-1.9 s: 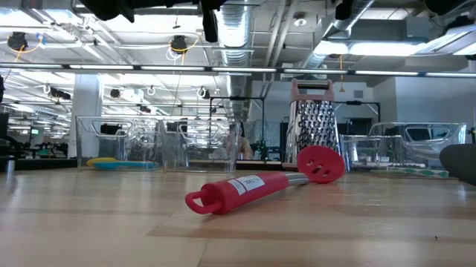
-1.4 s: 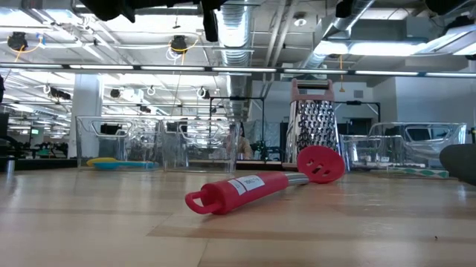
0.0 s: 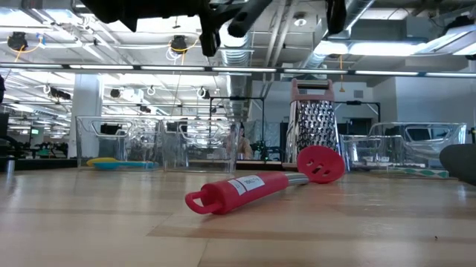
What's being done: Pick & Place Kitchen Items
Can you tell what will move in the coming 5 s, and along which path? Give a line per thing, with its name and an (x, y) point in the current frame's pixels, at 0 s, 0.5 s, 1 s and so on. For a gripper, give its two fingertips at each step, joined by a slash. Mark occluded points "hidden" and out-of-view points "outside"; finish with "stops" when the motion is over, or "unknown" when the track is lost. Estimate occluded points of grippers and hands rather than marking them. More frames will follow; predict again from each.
black rectangular spatula: (254, 7) (263, 8) (266, 10) (266, 10) (267, 11) (270, 12) (260, 8) (240, 19) (217, 53) (205, 95) (201, 110)
robot's left gripper: (258, 2)/outside (259, 4)/outside (286, 11)/outside (288, 9)/outside outside outside outside (248, 1)/(248, 1) (222, 63)/(223, 63) (215, 101)/(215, 101) (206, 117)/(206, 117)

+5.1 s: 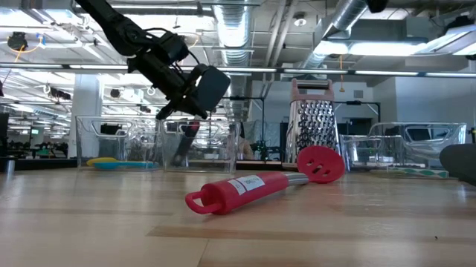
black rectangular spatula: (200, 112) (194, 120) (210, 143) (216, 149) (216, 149) (216, 149) (216, 149) (217, 149) (218, 149) stops
robot's left gripper: (206, 117)/(206, 117) (200, 125)/(200, 125) (196, 127)/(202, 123) (205, 102)/(209, 96) (202, 20)/(202, 19) outside outside outside stops
robot's right gripper: outside outside outside outside outside outside outside outside outside/(328, 7) (443, 13)/(444, 21) (460, 35)/(459, 40)

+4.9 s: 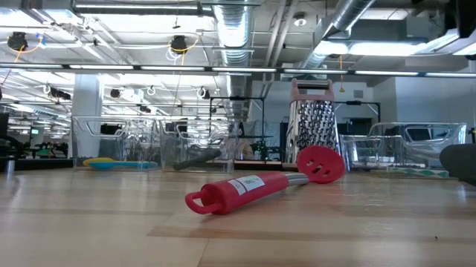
black oval spatula: (467, 165) (467, 165) (467, 165) (467, 165) (467, 166) (467, 165) (458, 143) (443, 122) (427, 122) (399, 113) (382, 108)
robot's left gripper: outside outside outside outside outside outside outside outside (290, 49)/(290, 48) (305, 68)/(305, 66) (361, 85)/(364, 65)
robot's right gripper: (466, 30)/(465, 36) outside outside (467, 135)/(475, 137) outside outside (438, 116)/(438, 116) (398, 101)/(398, 101) (383, 99)/(383, 99) (351, 64)/(351, 64) (349, 64)/(349, 64)

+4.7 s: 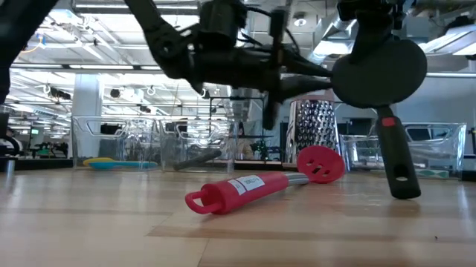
black oval spatula: (385, 108) (379, 107) (373, 106) (367, 105) (371, 104) (375, 102) (364, 76) (346, 44) (302, 17) (272, 13) (257, 17)
robot's left gripper: (331, 80)/(332, 74) (354, 107)/(362, 82) (352, 116)/(362, 90) (383, 117)/(392, 92) (386, 111)/(389, 103) (390, 105)/(390, 104) (391, 100)/(391, 100) (384, 41)/(384, 41) outside outside outside
robot's right gripper: (350, 64)/(350, 64) (346, 61)/(346, 61) (337, 55)/(337, 55) (337, 55)/(337, 55) (335, 54)/(335, 54) (333, 49)/(334, 52) (342, 7)/(343, 22) outside outside outside outside

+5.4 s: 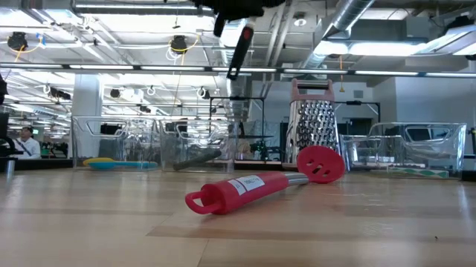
black oval spatula: (247, 25) (230, 66) (214, 95) (208, 107) (211, 129) (202, 144) stops
robot's left gripper: (263, 13)/(263, 13) (234, 75)/(234, 75) (214, 104)/(214, 104) (210, 116)/(210, 115) (204, 120)/(209, 114) (204, 89)/(211, 79) (220, 42)/(222, 38) (250, 30)/(250, 30) (259, 70)/(259, 70) (264, 113)/(265, 114) (255, 127)/(263, 135)

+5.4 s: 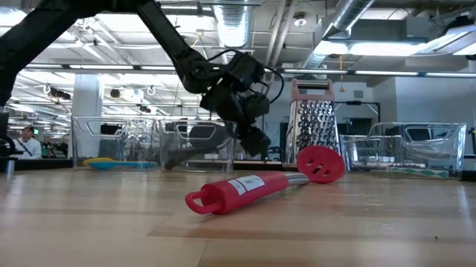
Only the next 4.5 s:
black rectangular spatula: (216, 148) (219, 148) (222, 149) (223, 150) (223, 150) (223, 150) (221, 148) (219, 147) (218, 145) (221, 137)
robot's left gripper: (247, 137)/(256, 146) (253, 134)/(255, 136) (255, 115)/(255, 115) (256, 105)/(256, 105) (256, 107)/(263, 111) (256, 121)/(264, 129) (244, 132)/(255, 142) (247, 135)/(255, 140) (252, 134)/(253, 134) (243, 110)/(243, 110)

